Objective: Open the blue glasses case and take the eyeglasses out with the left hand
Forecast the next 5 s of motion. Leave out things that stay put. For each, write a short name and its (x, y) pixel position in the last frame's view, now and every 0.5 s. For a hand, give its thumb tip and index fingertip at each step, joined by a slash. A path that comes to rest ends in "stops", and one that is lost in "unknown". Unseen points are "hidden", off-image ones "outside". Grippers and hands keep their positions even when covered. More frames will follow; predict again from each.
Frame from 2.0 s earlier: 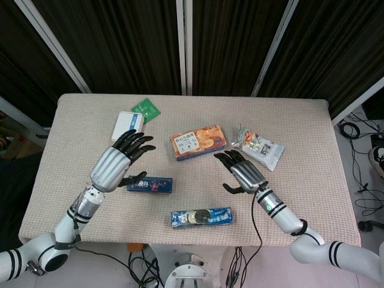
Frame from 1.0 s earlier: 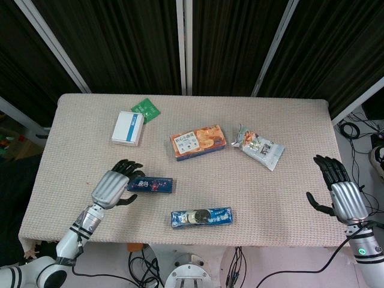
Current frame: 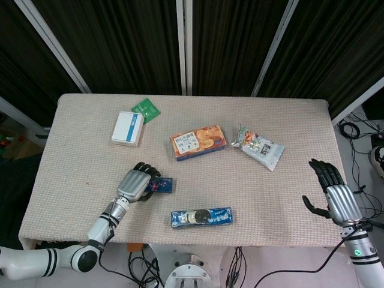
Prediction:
blue glasses case: (149, 185) (146, 184) (142, 183) (141, 182) (140, 178) (140, 176) (140, 177) (141, 180) (143, 184) (143, 184) (134, 190)
thin-framed eyeglasses: hidden hidden hidden (140, 187) (140, 187) (140, 187) (140, 187) (145, 188) (151, 188) hidden (133, 185)
left robot hand: (152, 191)/(160, 176) (148, 186)/(155, 174) (139, 174)/(144, 165) (133, 173)/(137, 161) (135, 190)/(140, 169) (125, 193)/(126, 176) (119, 194)/(117, 183) (129, 202)/(129, 192) (147, 202)/(149, 192) (168, 190)/(170, 180) (157, 177)/(157, 169)
right robot hand: (304, 196)/(309, 162) (306, 197)/(311, 163) (307, 198)/(313, 164) (307, 199)/(314, 165) (306, 199)/(312, 165) (303, 200)/(309, 166) (302, 200)/(307, 166) (304, 200)/(309, 166) (307, 200)/(313, 167) stops

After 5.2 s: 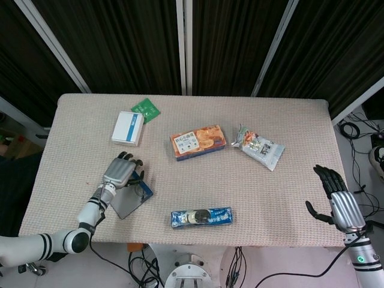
blue glasses case: (128, 194) (122, 195) (125, 199) (125, 199) (125, 199) (128, 196) (137, 187) (147, 175) (149, 172) (151, 172) (152, 172)
thin-framed eyeglasses: (133, 185) (126, 184) (127, 187) (127, 187) (127, 187) (131, 185) (143, 178) (152, 169) (145, 176) (140, 183) (140, 184)
left robot hand: (143, 171)/(142, 165) (116, 173)/(115, 169) (124, 184)/(123, 171) (121, 187)/(123, 176) (120, 184)/(121, 177) (124, 180)/(125, 175) (136, 171)/(139, 165) (146, 162)/(150, 154) (146, 160)/(150, 150) (148, 163)/(150, 146) (135, 173)/(140, 159)

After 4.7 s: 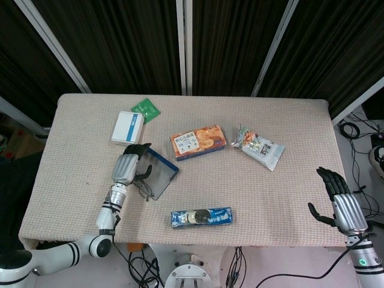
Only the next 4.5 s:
thin-framed eyeglasses: (140, 184) (140, 184) (140, 184) (140, 184) (141, 183) (140, 183) (141, 186) (138, 197) (136, 203) (135, 203)
left robot hand: (151, 165)/(151, 144) (129, 178)/(135, 167) (133, 183)/(138, 177) (137, 186)/(141, 179) (140, 185)/(144, 178) (140, 183)/(144, 178) (139, 186)/(141, 181) (136, 196)/(139, 193) (134, 203)/(141, 188) (103, 189)/(106, 163)

